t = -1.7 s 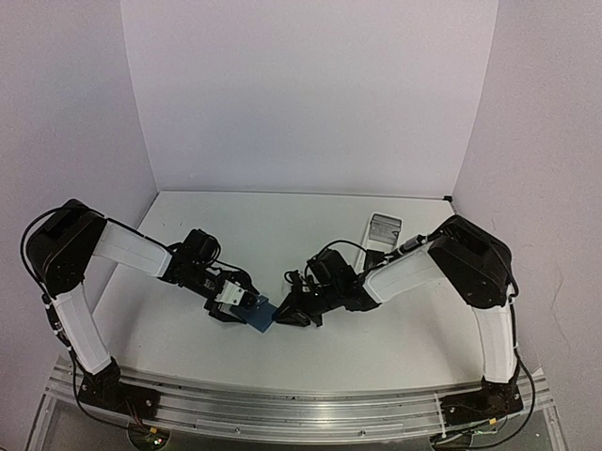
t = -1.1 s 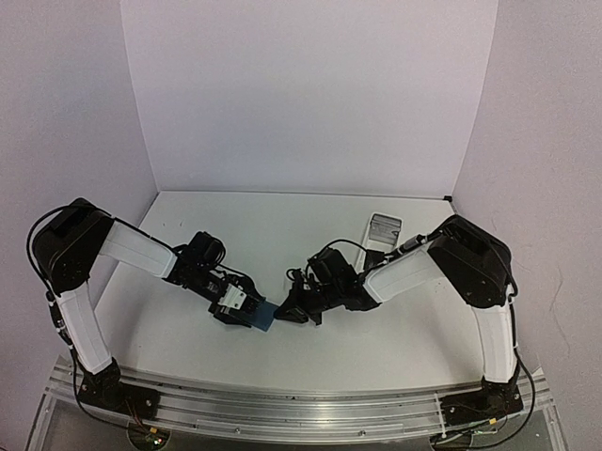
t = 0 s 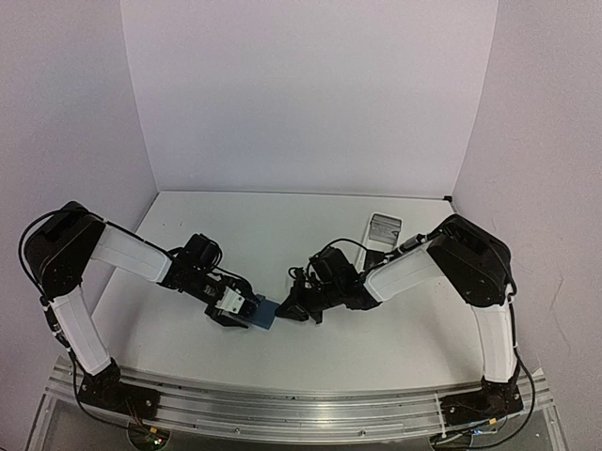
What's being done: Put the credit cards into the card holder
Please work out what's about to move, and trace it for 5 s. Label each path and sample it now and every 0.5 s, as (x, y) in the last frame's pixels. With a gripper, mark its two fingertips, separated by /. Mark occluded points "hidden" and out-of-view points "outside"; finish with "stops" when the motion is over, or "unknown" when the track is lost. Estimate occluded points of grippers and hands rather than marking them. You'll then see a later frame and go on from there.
robot's left gripper: (258, 302)/(247, 325) (256, 298)/(246, 320) (258, 300)/(248, 321) (260, 303)/(250, 320) (259, 305)/(251, 319) (257, 296)/(244, 323) (263, 290)/(249, 318) (261, 299)/(250, 319) (260, 303)/(250, 319) stops
robot's right gripper: (277, 312)/(277, 312) (277, 311)/(277, 311) (277, 311)/(277, 311) (278, 309)/(278, 309) (279, 308)/(279, 308) (280, 308)/(280, 308) (280, 308)/(280, 308) (279, 308)/(279, 308) (280, 308)/(280, 308) (280, 307)/(280, 308) (269, 262)/(278, 265)

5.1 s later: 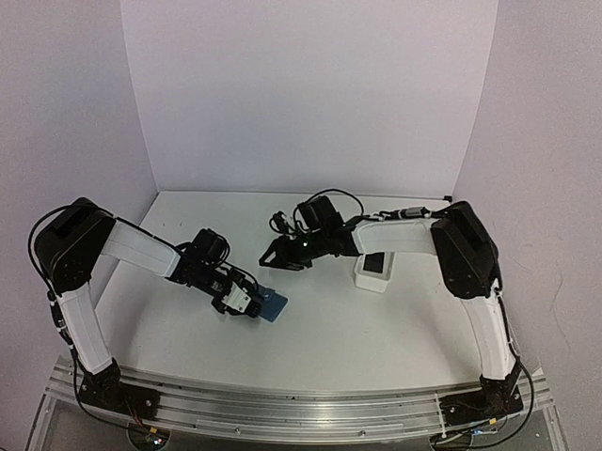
blue card holder: (266, 303) (264, 303) (261, 298) (260, 245) (259, 152) (239, 137) (223, 133) (220, 152) (232, 168) (235, 174) (237, 174)
robot's left gripper: (261, 299)/(253, 313) (259, 301)/(252, 313) (259, 294)/(250, 310) (230, 193)/(235, 221) (224, 142)/(217, 152) (230, 131)/(223, 138) (227, 145)/(226, 146) (228, 165)/(227, 168) (238, 178)/(237, 181) (239, 181)/(237, 184) (242, 182)/(241, 185)
robot's right gripper: (261, 264)/(271, 266) (263, 291)/(269, 293) (263, 294)/(263, 294) (260, 226)/(260, 226) (262, 114)/(262, 114) (241, 110)/(242, 110) (232, 136)/(250, 127) (234, 173)/(250, 144) (239, 189)/(246, 167) (263, 185)/(267, 160) (255, 189)/(258, 171)

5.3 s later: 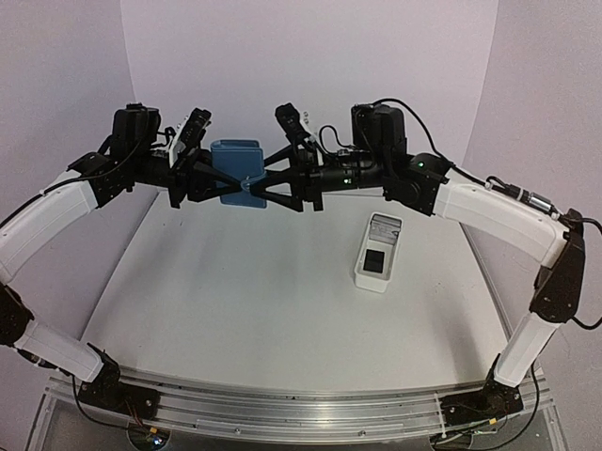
blue card holder: (239, 174) (239, 173) (240, 172) (242, 174) (246, 178) (248, 180) (264, 246) (269, 277) (274, 280) stops
robot's left gripper: (243, 181)/(242, 184) (244, 180)/(243, 183) (245, 180)/(243, 183) (245, 182)/(244, 184) (250, 187)/(249, 189) (251, 183)/(247, 198) (214, 180)/(235, 201) (210, 187)/(232, 207) stops
robot's right gripper: (251, 191)/(254, 173) (245, 187)/(249, 171) (244, 184)/(246, 174) (244, 183)/(246, 178) (250, 208)/(257, 188) (256, 195)/(257, 194) (267, 262)/(268, 262) (271, 282)/(276, 285) (278, 281)/(288, 286) (292, 279)/(303, 283) (338, 271)/(350, 273)

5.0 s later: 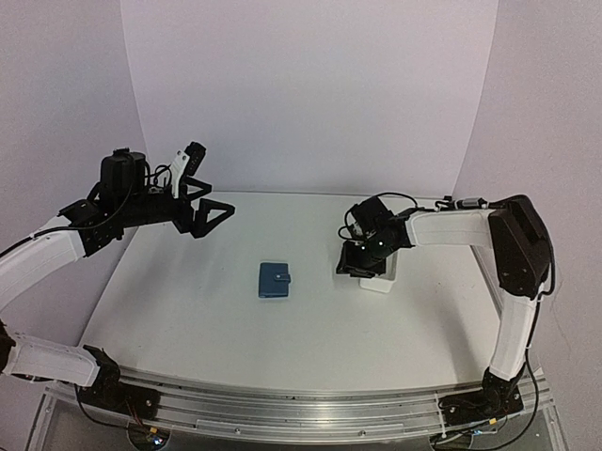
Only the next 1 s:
robot's left gripper: (211, 189)/(232, 210) (204, 207)/(229, 226) (144, 258)/(178, 263)
robot's right gripper: (338, 271)/(350, 273) (336, 265)/(352, 267) (441, 216)/(469, 228)

